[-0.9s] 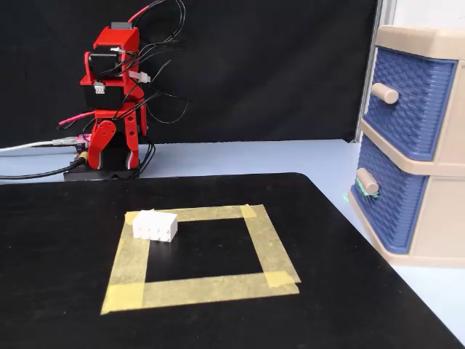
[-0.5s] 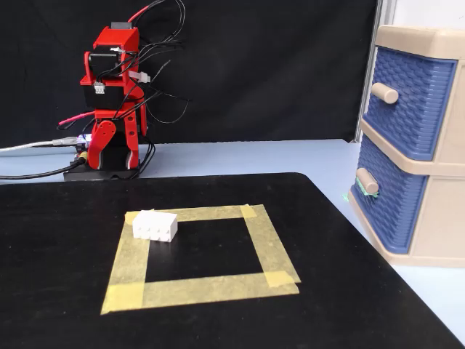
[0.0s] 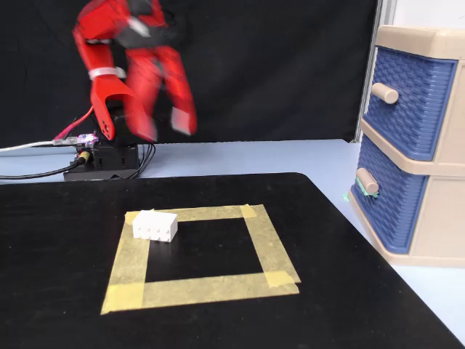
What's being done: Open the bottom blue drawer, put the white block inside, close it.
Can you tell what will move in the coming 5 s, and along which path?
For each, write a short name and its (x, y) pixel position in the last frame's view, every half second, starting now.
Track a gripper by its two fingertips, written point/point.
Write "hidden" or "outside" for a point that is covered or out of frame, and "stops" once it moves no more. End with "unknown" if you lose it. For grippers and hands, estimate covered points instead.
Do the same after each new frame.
white block: (155, 226) (155, 226) (155, 226) (155, 226) (155, 226) (155, 226) (155, 226) (155, 226) (155, 226) (155, 226) (157, 119)
blue drawer with green-marked handle: (429, 191) (429, 191) (429, 191) (429, 191) (414, 190) (389, 189) (364, 188) (359, 188) stops
red robot gripper: (151, 140)/(189, 133) (306, 186)/(318, 151) (347, 203)/(354, 166) (370, 205)/(375, 175) (323, 189)/(333, 171) (237, 166)/(257, 161) (151, 143)/(182, 151) (136, 176)/(165, 174) (139, 223)/(163, 208) (139, 243)/(164, 223) (131, 133)/(174, 124)

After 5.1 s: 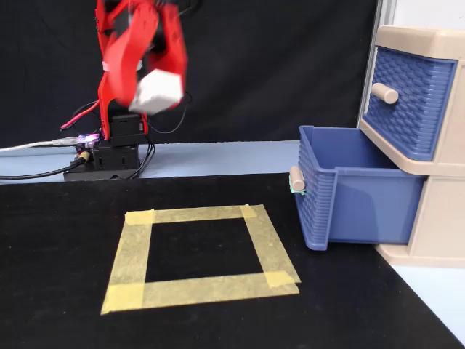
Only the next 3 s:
white block: (157, 92) (322, 112) hidden hidden hidden hidden hidden
blue drawer with green-marked handle: (359, 188) (359, 188) (359, 188) (359, 188) (406, 190) (426, 191) (429, 191)
red robot gripper: (129, 105)/(177, 99) (302, 131)/(341, 108) (321, 135)/(360, 113) (241, 158)/(283, 156) (307, 175)/(346, 162) (266, 132)/(307, 120) (121, 150)/(164, 146)

